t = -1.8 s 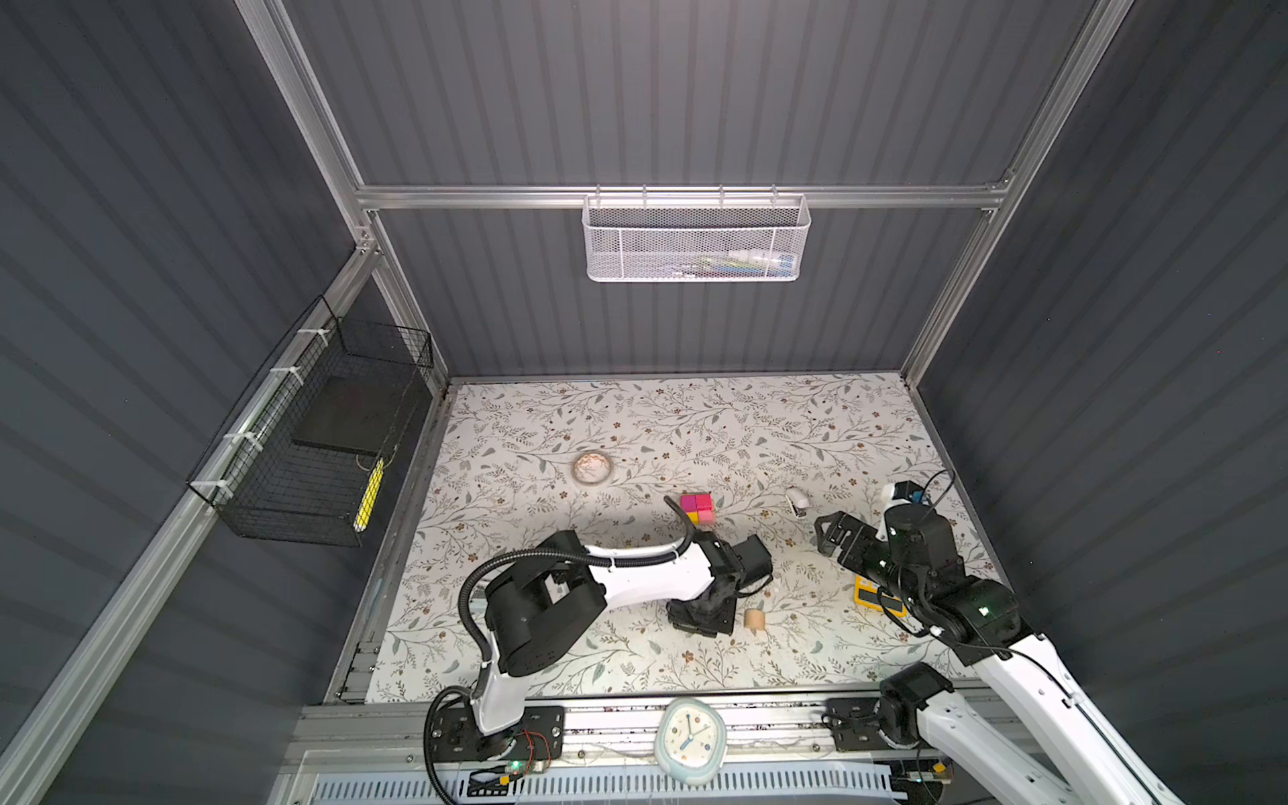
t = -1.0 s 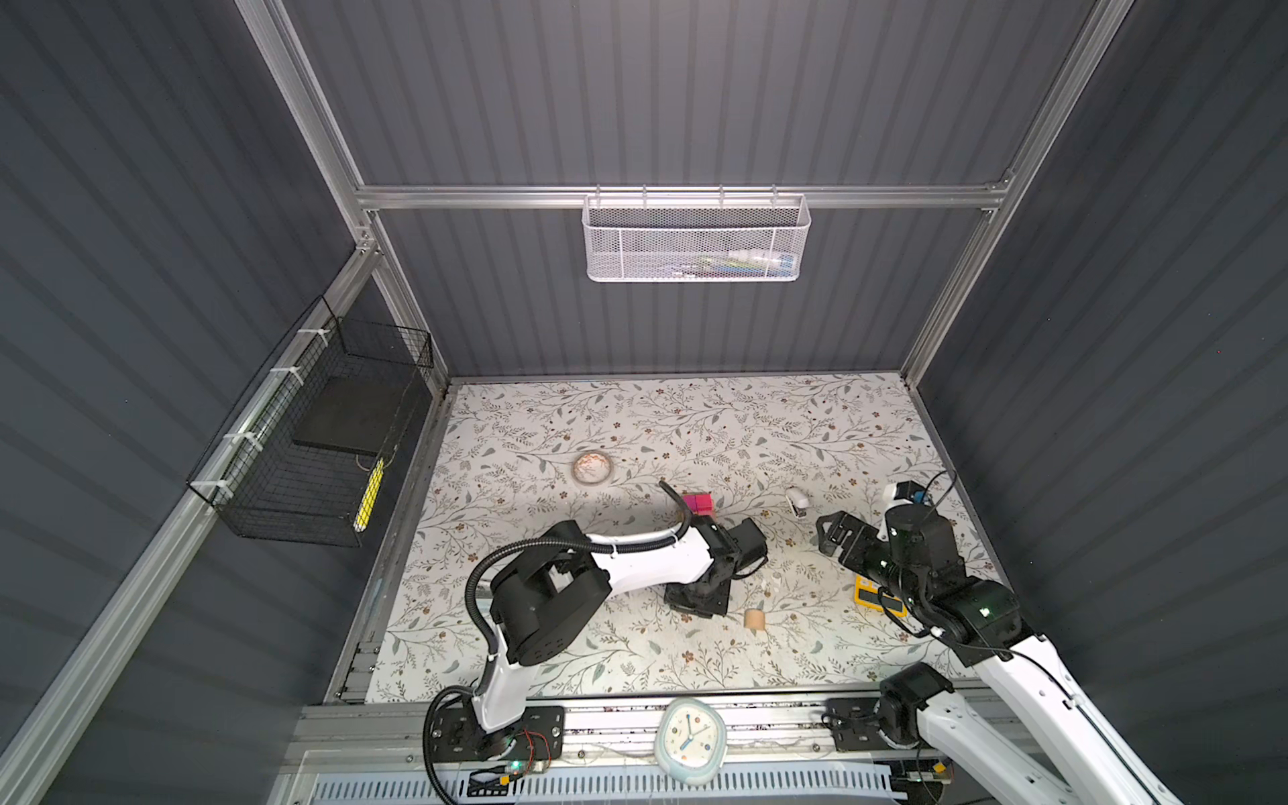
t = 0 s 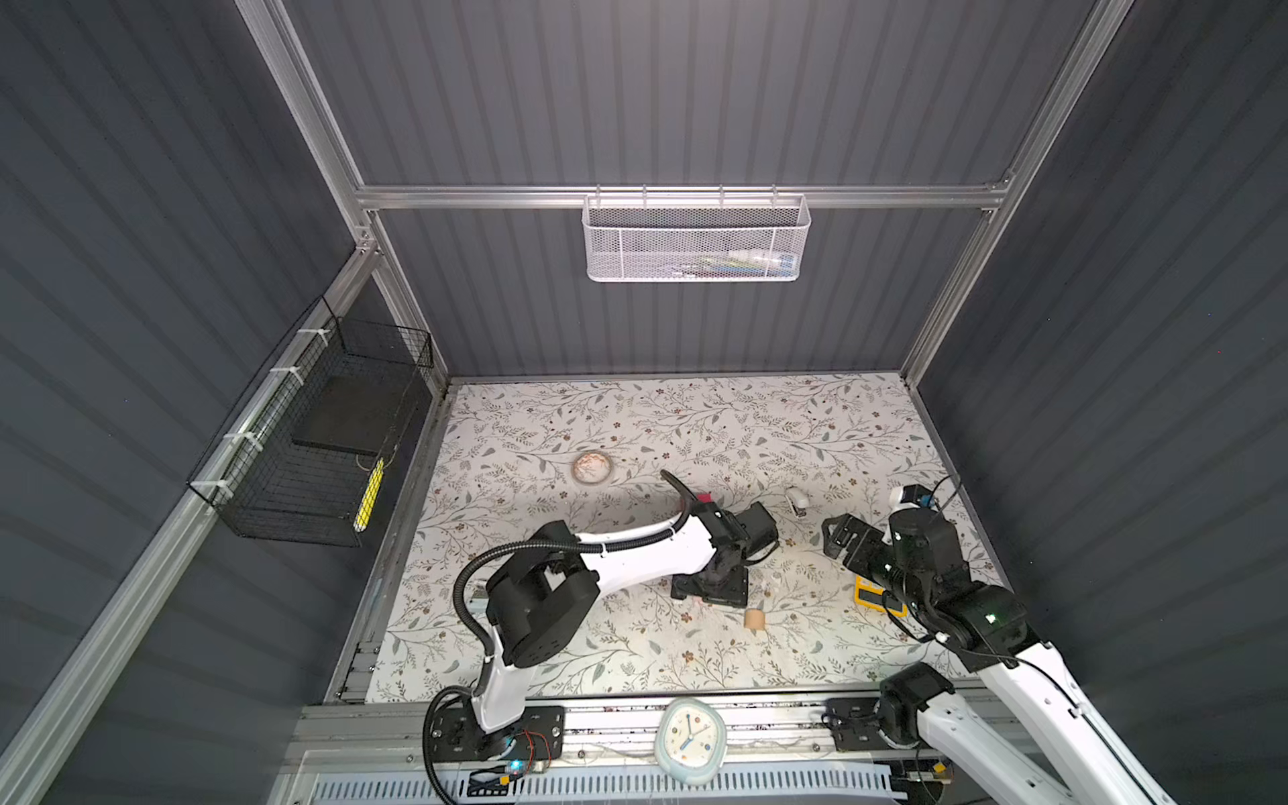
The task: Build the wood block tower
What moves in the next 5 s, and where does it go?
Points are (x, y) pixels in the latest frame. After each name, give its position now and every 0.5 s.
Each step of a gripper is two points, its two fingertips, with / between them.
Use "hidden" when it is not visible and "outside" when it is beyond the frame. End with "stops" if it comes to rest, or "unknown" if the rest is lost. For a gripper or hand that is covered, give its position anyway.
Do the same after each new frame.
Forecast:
robot's left gripper: (688, 594)/(730, 600) (693, 593)/(729, 596) (691, 596)/(724, 597) (691, 595)/(724, 596) (692, 595)/(723, 596) (692, 591)/(722, 592) (692, 553)/(723, 553) (690, 501)/(721, 500) stops
robot's right gripper: (826, 522)/(870, 546) (838, 524)/(884, 549) (842, 526)/(888, 551) (844, 526)/(890, 552) (844, 528)/(889, 554) stops

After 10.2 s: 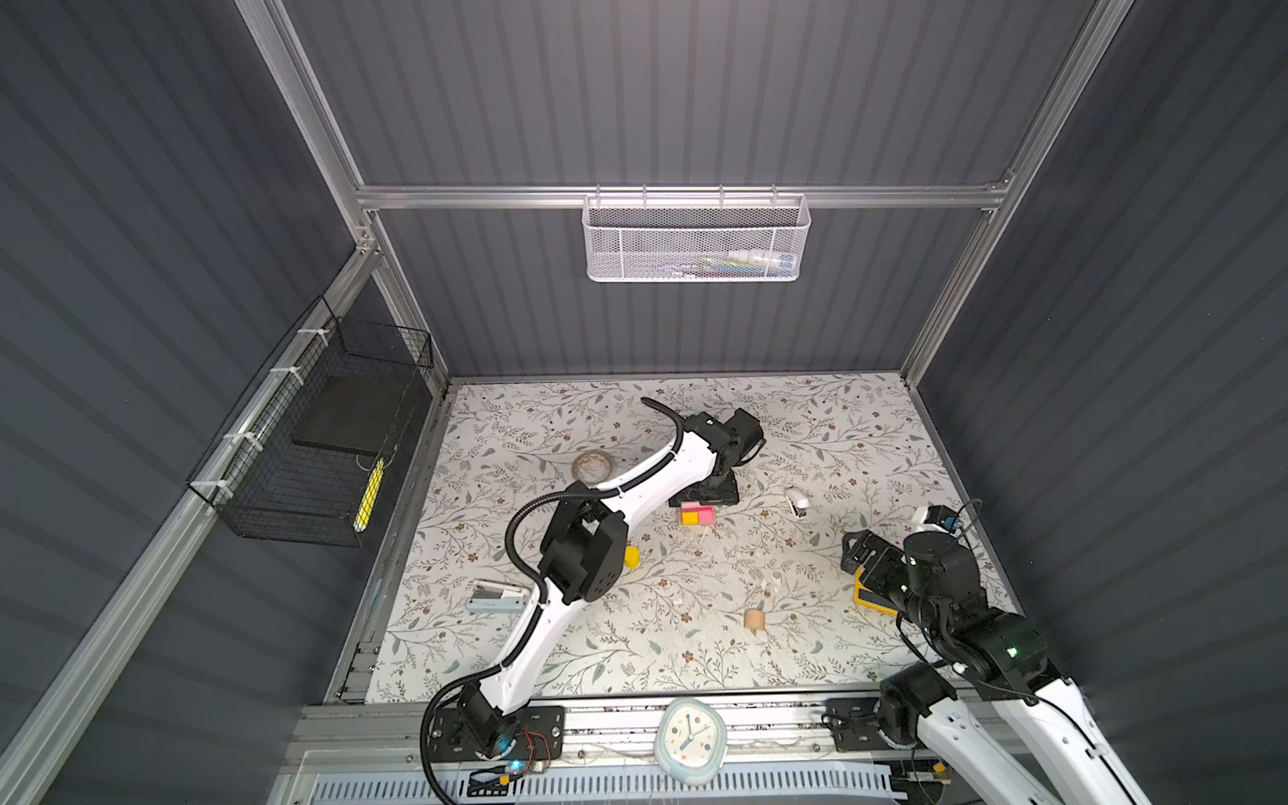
yellow cylinder block: (630, 557) (630, 557) (630, 557) hidden (630, 557) (630, 557) (630, 557) hidden hidden hidden (700, 493)
robot's left gripper: (679, 501)/(718, 500) (662, 464)/(710, 460) (607, 516)/(656, 518) (602, 560)/(649, 563) (615, 554)/(647, 554) (619, 556)/(640, 556) (620, 559)/(638, 559) (621, 559)/(635, 559) (640, 504)/(654, 504) (671, 473)/(686, 473) (697, 486)/(711, 489)
robot's right gripper: (846, 536)/(892, 563) (842, 536)/(887, 563) (827, 534)/(871, 561) stops

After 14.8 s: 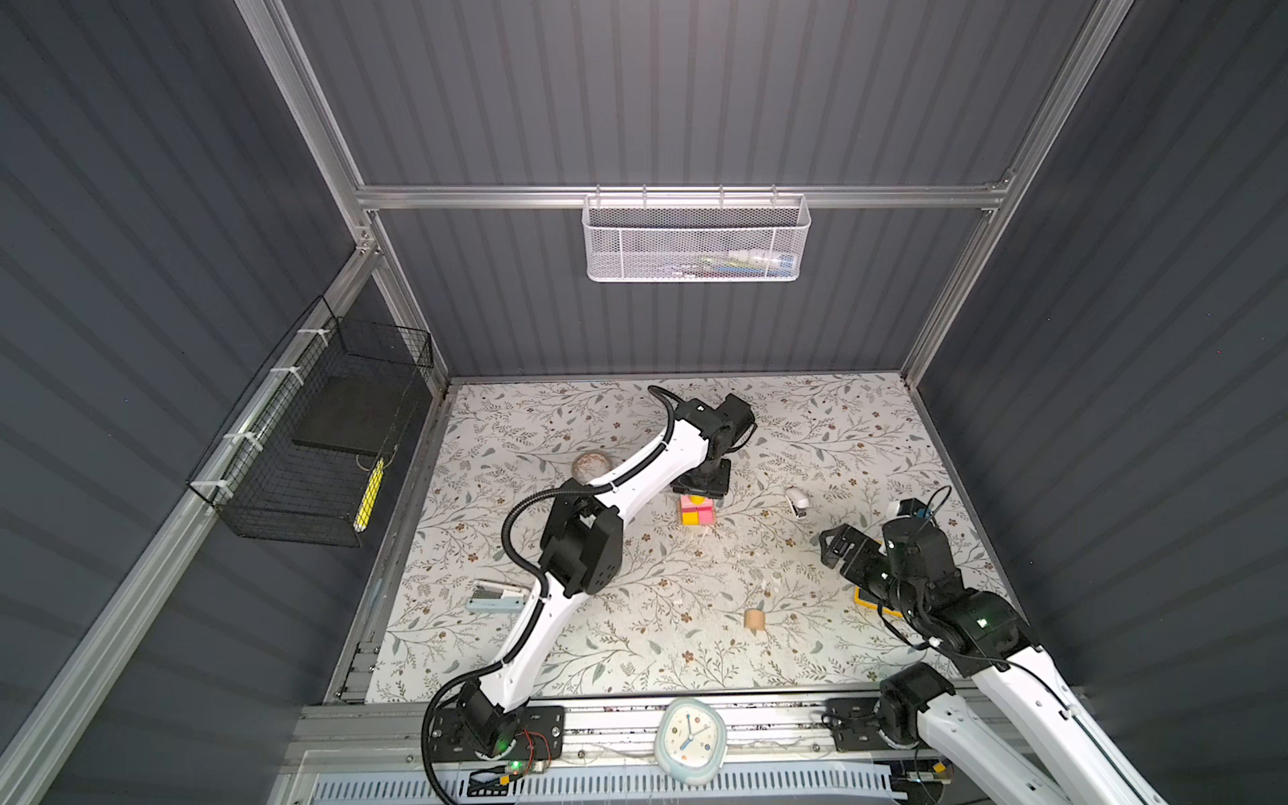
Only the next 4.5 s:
robot's left gripper: (685, 491)/(708, 494) (674, 483)/(717, 489) (670, 427)/(719, 430) (620, 433)/(674, 436) (607, 454)/(660, 458) (606, 458)/(660, 461) (608, 460)/(660, 464) (609, 463)/(661, 467) (606, 461)/(657, 465) (595, 456)/(649, 459)
robot's right gripper: (822, 534)/(865, 560) (822, 534)/(865, 561) (808, 541)/(847, 565) (777, 583)/(800, 597) (760, 609)/(765, 612) (754, 625)/(754, 625) (753, 630)/(753, 630) (762, 618)/(762, 618) (760, 598)/(760, 598) (738, 587)/(761, 595)

